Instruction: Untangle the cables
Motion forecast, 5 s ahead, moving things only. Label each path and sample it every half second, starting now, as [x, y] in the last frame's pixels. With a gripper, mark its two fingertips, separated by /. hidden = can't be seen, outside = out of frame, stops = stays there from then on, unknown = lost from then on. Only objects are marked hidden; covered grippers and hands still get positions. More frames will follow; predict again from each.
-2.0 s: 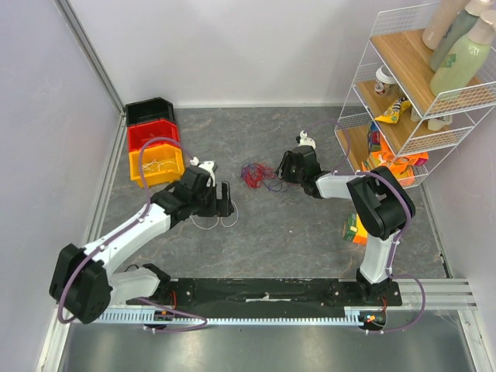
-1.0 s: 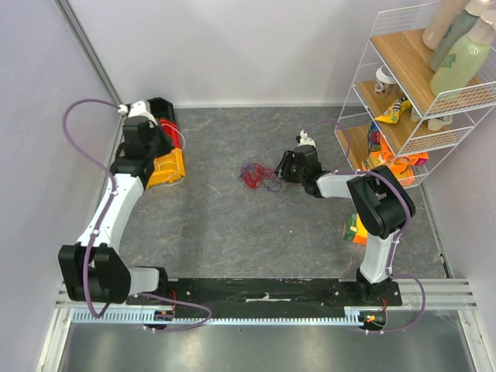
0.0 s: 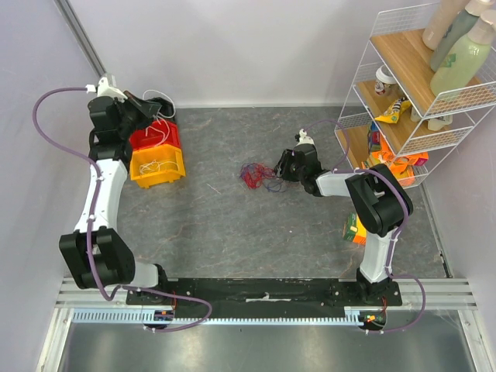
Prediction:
white cable: [157, 119] [156, 137] [155, 155] [154, 167] hidden hidden [153, 170] [153, 170] [153, 170] [153, 170] hidden
red cable: [260, 174] [260, 174] [260, 174] [260, 174] [260, 174] [260, 174] [260, 174] [260, 174] [250, 177] [222, 188] [212, 201]
red cable: [253, 177] [253, 177] [253, 177] [253, 177] [253, 177] [253, 177] [254, 177] [254, 178] [246, 181] [220, 198] [206, 216]
red cable: [258, 175] [258, 175] [258, 175] [258, 175] [258, 175] [259, 175] [260, 175] [260, 175] [252, 180] [224, 202] [209, 221]
purple cable: [261, 177] [261, 177] [261, 177] [261, 177] [261, 177] [262, 178] [264, 180] [264, 180] [256, 184] [225, 206] [204, 228]
robot's left gripper: [159, 105]/[159, 105] [155, 143]/[155, 143] [148, 140]/[148, 140] [153, 162]/[155, 159] [144, 158]/[155, 145] [237, 175]/[246, 173] [256, 184]/[263, 184] [260, 178]/[263, 178] [244, 166]/[244, 166] [171, 164]/[171, 164] [218, 161]/[218, 161]
robot's right gripper: [274, 170]/[282, 172] [274, 170]/[282, 172] [274, 170]/[282, 172] [274, 170]/[282, 172] [274, 170]/[281, 172] [274, 174]/[274, 174] [273, 176]/[273, 176] [273, 176]/[273, 176] [280, 174]/[280, 174] [291, 172]/[291, 172] [271, 179]/[287, 176]

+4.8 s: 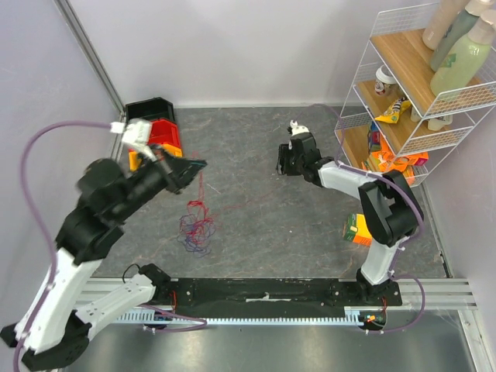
red cable: [206, 206] [226, 188] [226, 195] [227, 189] [238, 151] [249, 114] [263, 77] [266, 80] [253, 154] [258, 192] [258, 204]
red cable: [198, 222] [225, 200] [226, 207] [222, 215] [225, 213] [227, 212] [231, 214] [234, 218] stops
red cable: [200, 229] [228, 204] [228, 210] [225, 219] [231, 219] [238, 219] [251, 216] [264, 213] stops
purple cable: [195, 234] [224, 215] [224, 218] [221, 222] [225, 218] [230, 215] [238, 215] [245, 216] stops
robot's left gripper: [206, 160]/[206, 160] [220, 162]/[220, 162] [222, 172]/[222, 172] [220, 179]/[220, 179] [219, 188]/[219, 188] [212, 206]/[212, 206] [215, 226]/[215, 226] [218, 208]/[232, 210] [212, 173]/[225, 190] [236, 173]/[247, 182] [210, 165]/[227, 176]
robot's right gripper: [277, 168]/[288, 167] [265, 202]/[282, 201] [271, 200]/[286, 210] [251, 206]/[265, 215] [240, 212]/[244, 216] [247, 137]/[247, 137] [291, 20]/[291, 20] [268, 81]/[268, 81] [260, 183]/[260, 183] [252, 209]/[252, 209] [252, 211]/[252, 211]

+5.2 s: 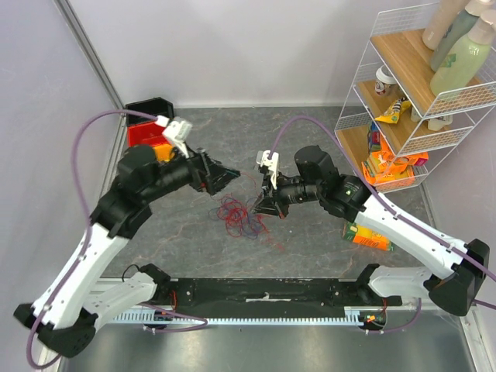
red cable: [258, 206] [257, 206] [230, 182] [198, 154] [150, 124] [144, 113] [151, 123] [152, 132] [152, 116] [150, 116] [144, 120]
robot's left gripper: [222, 163]/[239, 172] [240, 179]/[253, 185] [250, 175]/[250, 175] [179, 121]/[179, 121] [142, 100]/[142, 100] [132, 75]/[132, 75] [146, 108]/[146, 108] [152, 125]/[152, 125] [139, 75]/[139, 75] [139, 94]/[139, 94] [127, 103]/[127, 103]
robot's right gripper: [251, 211]/[251, 211] [247, 208]/[247, 208] [243, 209]/[243, 208] [269, 163]/[291, 160] [250, 148]/[268, 147] [247, 152]/[263, 149] stops

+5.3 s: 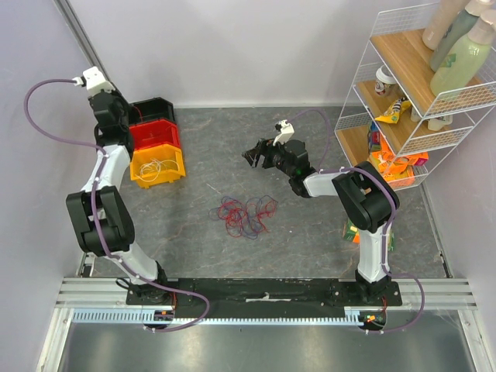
red cable: [139, 122] [145, 86] [139, 97] [142, 110] [147, 120] [151, 130] [153, 136] stops
robot's left gripper: [115, 91]/[115, 91] [126, 47]/[126, 47] [125, 59]/[125, 59] [128, 75]/[128, 75] [134, 93]/[134, 93] [158, 128]/[158, 128] [150, 133]/[156, 126] [143, 133]/[155, 116] [139, 129]/[154, 116] [145, 164]/[159, 155] [135, 159]/[151, 148]

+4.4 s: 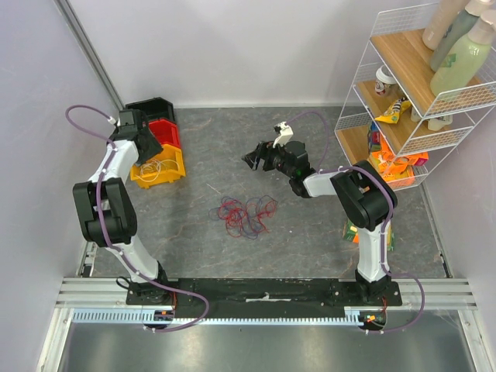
red cable: [153, 136] [153, 136] [150, 136] [142, 132] [147, 131] [151, 134] stops
red cable: [234, 218] [234, 218] [234, 218] [234, 218] [234, 218] [234, 218] [234, 218] [234, 218] [234, 218] [234, 218] [237, 204]
robot's left gripper: [146, 161]/[159, 153] [137, 161]/[155, 149] [135, 169]/[144, 161] [135, 144]/[135, 144] [136, 125]/[136, 125] [144, 144]/[144, 144] [140, 146]/[149, 134] [154, 149]/[166, 138] [210, 191]/[225, 190] [228, 204]/[235, 204] [236, 195]/[236, 195]
robot's right gripper: [244, 157]/[259, 154] [244, 157]/[258, 154] [245, 155]/[259, 152] [245, 154]/[259, 151] [244, 153]/[257, 150] [243, 152]/[257, 150] [242, 153]/[256, 151] [249, 182]/[265, 179] [252, 212]/[266, 206] [257, 215]/[272, 207] [255, 220]/[264, 216]

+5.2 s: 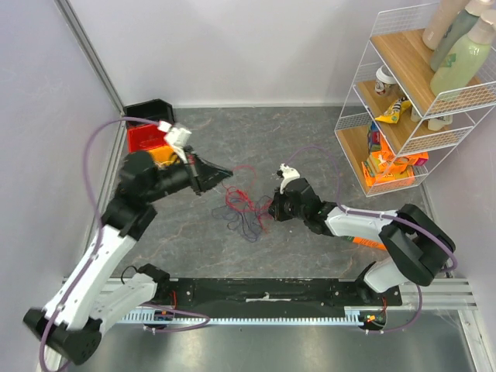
red cable: [239, 193] [213, 171] [209, 138] [156, 133] [155, 137] [155, 137] hidden [155, 137] stops
red cable: [264, 214] [272, 210] [271, 210] [270, 210] [269, 210] [269, 210] [269, 210] [276, 203] [277, 183] [287, 153] [275, 177]
purple cable: [243, 217] [250, 214] [250, 214] [250, 214] [250, 214] [250, 214] [250, 214] [253, 215] [262, 222] [269, 223] [271, 221]
robot's left gripper: [232, 172]/[232, 172] [193, 140]/[193, 140] [193, 112]/[193, 112] [140, 118]/[140, 118] [141, 127]/[141, 127] [142, 142]/[147, 136] [178, 151]/[190, 138] [246, 199]/[257, 199] [272, 203]/[278, 201] [262, 207]/[268, 208] [258, 164]/[268, 171]
robot's right gripper: [268, 210]/[268, 210] [292, 202]/[292, 202] [283, 203]/[284, 203] [279, 209]/[280, 209] [278, 209]/[279, 209] [277, 208]/[278, 208] [277, 208]/[277, 208] [281, 193]/[281, 193] [277, 164]/[277, 164] [288, 125]/[288, 125] [274, 159]/[274, 159]

